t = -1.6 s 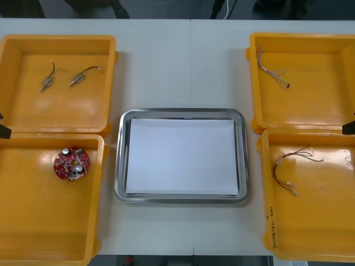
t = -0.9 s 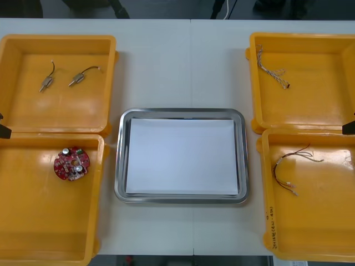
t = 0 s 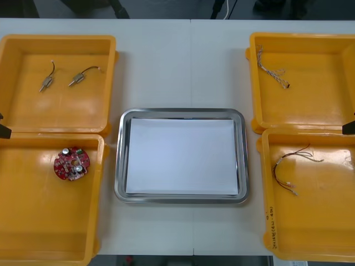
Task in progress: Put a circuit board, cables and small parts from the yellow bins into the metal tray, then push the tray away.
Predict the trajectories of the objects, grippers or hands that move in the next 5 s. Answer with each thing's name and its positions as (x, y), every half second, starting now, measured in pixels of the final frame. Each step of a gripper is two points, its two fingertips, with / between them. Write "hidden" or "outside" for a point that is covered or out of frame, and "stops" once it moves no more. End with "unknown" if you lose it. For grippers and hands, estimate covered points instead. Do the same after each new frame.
robot's left gripper: (7, 136)/outside (7, 136)/outside (7, 136)/outside (7, 136)/outside (7, 136)/outside (7, 136)/outside (12, 141)/outside (30, 152)/(9, 151) (51, 148)/(33, 147) (63, 154)/(45, 152) (72, 162)/(55, 157)
robot's right gripper: (343, 132)/outside (343, 132)/outside (343, 132)/outside (343, 132)/outside (343, 132)/outside (343, 132)/outside (348, 130)/outside (328, 149)/(349, 150) (307, 166)/(326, 167) (295, 172)/(313, 173) (286, 179)/(304, 180)

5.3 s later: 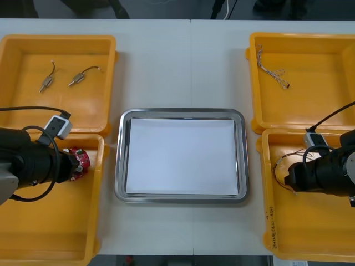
red round circuit board: (72, 163) (72, 163) (71, 164) (71, 166) (70, 169) (68, 171) (57, 180) (45, 195) (41, 205) (42, 201) (42, 201)
multicolored wire harness: (291, 167) (291, 167) (291, 167) (291, 168) (292, 169) (294, 168) (303, 169) (313, 171) (322, 173) (323, 182) (320, 187)
robot's left gripper: (76, 163)/(60, 156) (83, 163)/(67, 155) (87, 164)/(71, 157) (88, 169)/(73, 161) (82, 168)/(78, 166) (82, 168)/(79, 166) (71, 177)/(67, 175) (54, 192)/(50, 191) (53, 203)/(49, 201) (53, 198)/(49, 197) (59, 202)/(43, 195)
robot's right gripper: (286, 182)/(303, 182) (288, 190)/(305, 190) (285, 190)/(302, 191) (287, 190)/(296, 191) (291, 187)/(291, 187) (296, 184)/(297, 185) (314, 184)/(315, 184) (335, 178)/(336, 178) (347, 185)/(348, 185) (353, 197)/(354, 197) (354, 203)/outside

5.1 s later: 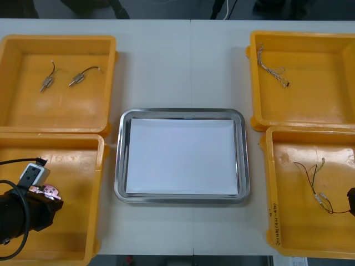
red round circuit board: (42, 201) (41, 202) (41, 202) (41, 202) (41, 202) (41, 202) (41, 202) (41, 202) (39, 203) (37, 201) (19, 184)
robot's left gripper: (61, 203)/(45, 196) (46, 199)/(28, 193) (29, 190)/(10, 184) (16, 190)/(0, 179) (25, 186)/(10, 176) (37, 187)/(23, 178) (45, 189)/(32, 180) (50, 192)/(37, 183) (45, 188)/(42, 186) (42, 186)/(40, 185) (24, 169)/(21, 167)
robot's right gripper: (354, 203)/outside (346, 203)/outside (343, 199)/outside (335, 172)/outside (299, 182)/(317, 177) (292, 188)/(309, 183) (297, 197)/(314, 192) (298, 200)/(316, 196) (297, 203)/(315, 199) (298, 207)/(316, 203) (296, 207)/(313, 206)

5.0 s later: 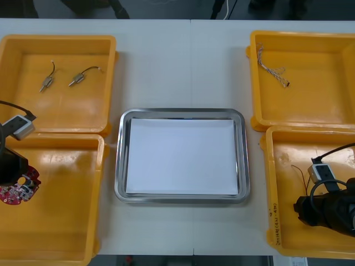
red round circuit board: (19, 184) (15, 181) (33, 174) (78, 168) (119, 166) (143, 170) (147, 175) stops
multicolored wire harness: (316, 192) (316, 192) (315, 191) (317, 188) (320, 177) (330, 162) (333, 142) (318, 127) (295, 130) (286, 130) (264, 134)
robot's left gripper: (24, 169)/(21, 167) (17, 165)/(14, 163) (34, 154)/(31, 152) (78, 149)/(75, 147) (123, 152)/(120, 151) (147, 155)/(145, 154) (150, 161)/(147, 160) (150, 163)/(148, 161) (157, 166)/(142, 158) (147, 155)/(131, 149) (113, 137)/(93, 133)
robot's right gripper: (296, 207)/(313, 206) (295, 204)/(313, 203) (303, 203)/(304, 202) (305, 198)/(306, 198) (314, 183)/(314, 183) (329, 169)/(330, 169) (336, 148)/(337, 148) (316, 130)/(316, 130) (290, 138)/(290, 138) (285, 138)/(286, 138) (276, 139)/(277, 138)

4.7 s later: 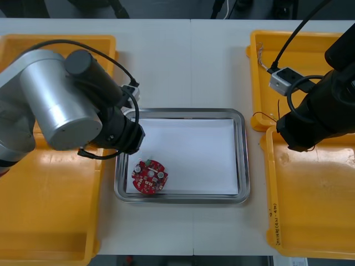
multicolored wire harness: (286, 130) (249, 136) (213, 142) (205, 152) (203, 162) (204, 172) stops
robot's left gripper: (138, 145)/(121, 139) (90, 135)/(70, 132) (51, 126)/(30, 125) (28, 129)/(9, 126) (29, 107)/(10, 105) (30, 86)/(13, 84) (39, 77)/(22, 74) (44, 77)/(27, 75) (45, 80)/(29, 77) (53, 85)/(37, 81) (58, 85)/(45, 81)
robot's right gripper: (285, 138)/(286, 137) (253, 138)/(254, 138) (211, 145)/(212, 145) (213, 157)/(213, 156) (203, 165)/(203, 164) (209, 175)/(209, 174) (212, 181)/(212, 181) (213, 185)/(213, 178) (214, 190)/(215, 171) (214, 160)/(219, 141) (233, 120)/(243, 102)

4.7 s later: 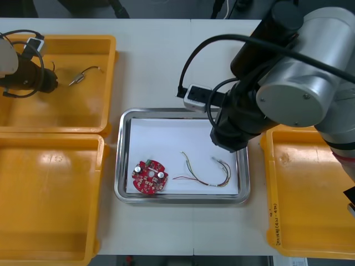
small metal solenoid with wire: (48, 80) (45, 78) (43, 76) (40, 75) (33, 76) (38, 87) (65, 103) hidden hidden hidden hidden
robot's left gripper: (57, 85)/(42, 82) (54, 84)/(50, 83) (54, 87)/(50, 86) (44, 81)/(40, 80) (36, 83)/(31, 81) (41, 96)/(36, 94) (67, 108)/(61, 108) (98, 121)/(92, 121) (129, 137)/(123, 137) (143, 136)/(138, 136) (143, 139)/(138, 139)
robot's right gripper: (216, 140)/(223, 121) (247, 107)/(258, 91) (284, 66)/(301, 56) (306, 65)/(325, 60) (289, 54)/(307, 50) (281, 65)/(297, 62) (281, 73)/(297, 70) (276, 81)/(291, 80) (275, 80)/(289, 78) (275, 86)/(289, 84) (279, 87)/(285, 86)

